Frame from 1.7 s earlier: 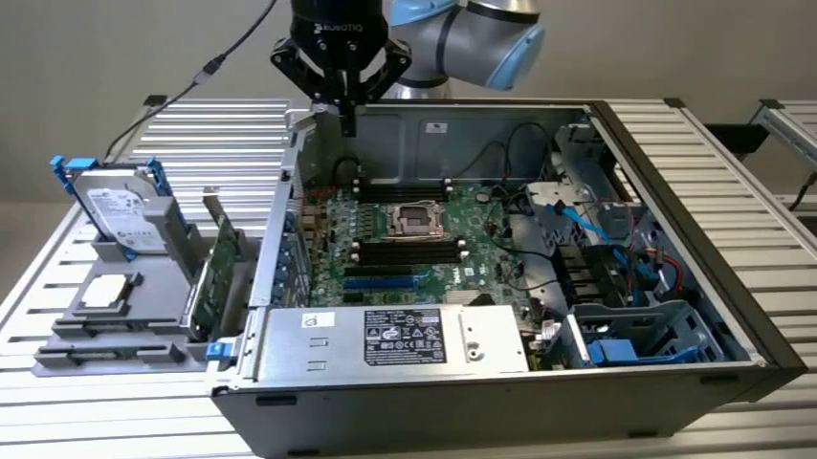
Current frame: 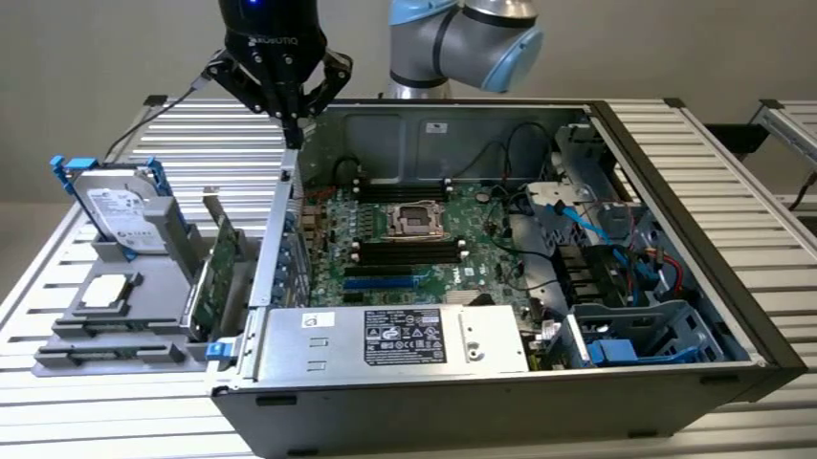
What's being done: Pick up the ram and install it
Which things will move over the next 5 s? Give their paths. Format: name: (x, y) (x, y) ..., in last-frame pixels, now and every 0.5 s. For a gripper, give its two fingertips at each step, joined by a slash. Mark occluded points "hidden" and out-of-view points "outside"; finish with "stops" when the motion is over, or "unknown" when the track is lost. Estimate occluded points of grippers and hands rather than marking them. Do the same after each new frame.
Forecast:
gripper: (295, 144)/(294, 144) (285, 148)/(284, 148) (269, 152)/(268, 152) (255, 155)/(255, 155) (245, 158)/(244, 158) (234, 162)/(234, 162) (220, 166)/(220, 166) (205, 169)/(204, 169) (189, 174)/(188, 174) (175, 178)/(174, 178) (161, 183)/(161, 183)

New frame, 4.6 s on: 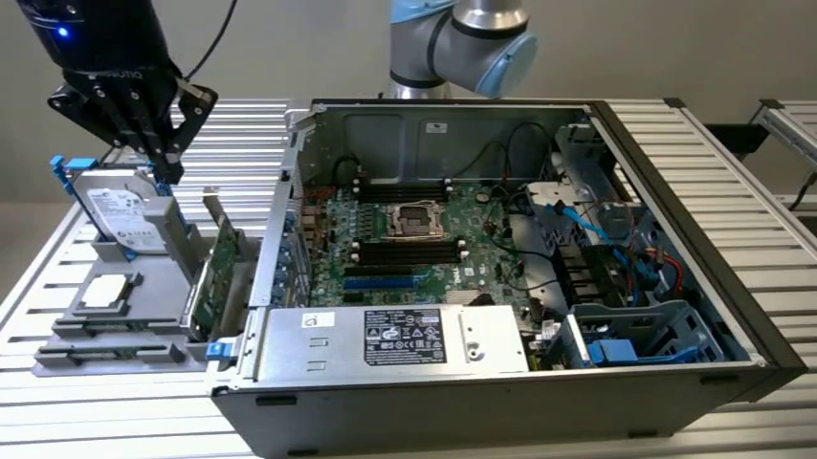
gripper: (172, 179)/(171, 179) (159, 184)/(159, 184) (149, 189)/(149, 189) (140, 195)/(139, 195) (129, 201)/(129, 200) (120, 206)/(119, 206) (112, 213)/(112, 213) (105, 221)/(104, 221) (99, 229)/(98, 229) (95, 236)/(94, 236) (90, 242)/(89, 242)

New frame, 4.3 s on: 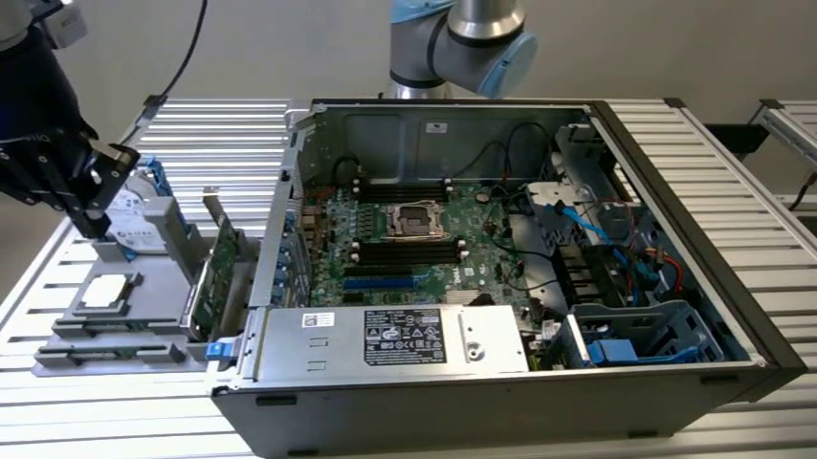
gripper: (96, 233)/(96, 233) (92, 240)/(91, 240) (85, 246)/(84, 246) (78, 249)/(78, 249) (78, 249)/(78, 249) (78, 249)/(78, 249) (79, 250)/(78, 250) (80, 252)/(79, 252) (80, 254)/(79, 254) stops

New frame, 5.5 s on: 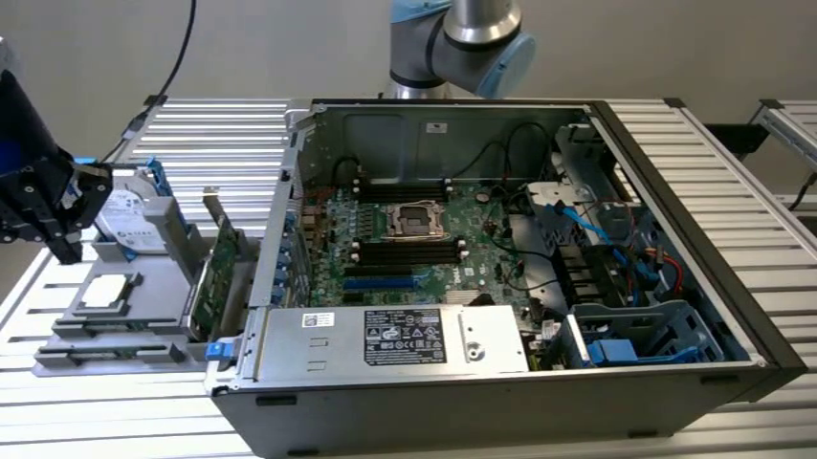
gripper: (71, 259)/(70, 260) (70, 261)/(69, 261) (70, 263)/(69, 263) (70, 265)/(69, 265) (70, 267)/(69, 267) (70, 269)/(69, 269) (70, 271)/(70, 271) (71, 272)/(70, 273) stops

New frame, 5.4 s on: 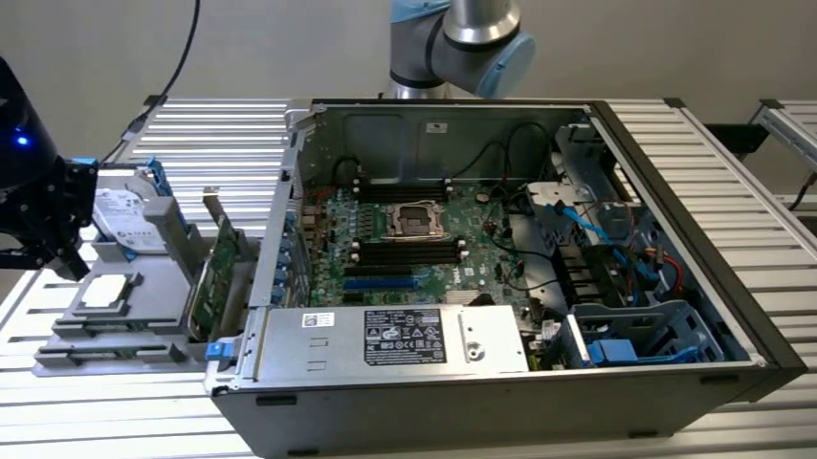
gripper: (73, 278)/(73, 279) (74, 280)/(74, 280) (75, 281)/(75, 281) (77, 281)/(77, 282) (79, 280)/(79, 280) (82, 275)/(76, 285) (87, 277)/(79, 294) (91, 284)/(83, 300) (93, 291)/(85, 308) (95, 300)/(87, 316) (97, 308)/(89, 325)

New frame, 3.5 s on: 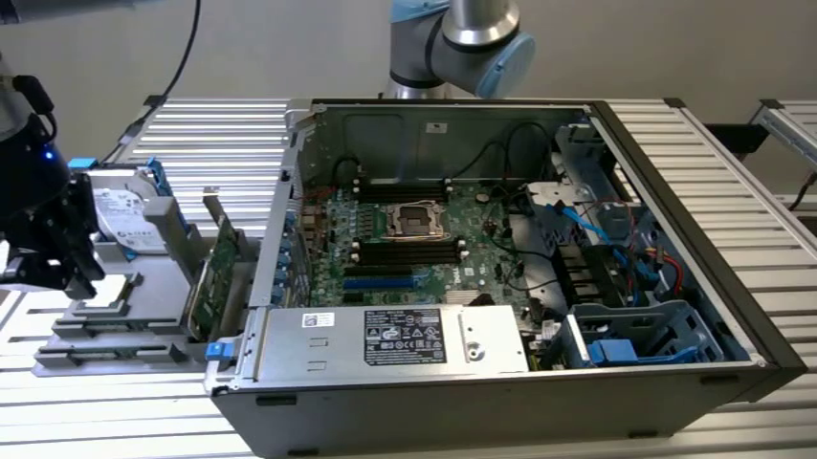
gripper: (91, 284)/(83, 300) (93, 291)/(85, 308) (95, 300)/(87, 316) (97, 308)/(89, 325) (99, 316)/(91, 332) (101, 323)/(93, 340) (103, 330)/(96, 347) (106, 336)/(99, 353) (109, 340)/(102, 357) (112, 344)/(105, 361) (116, 347)/(109, 363)

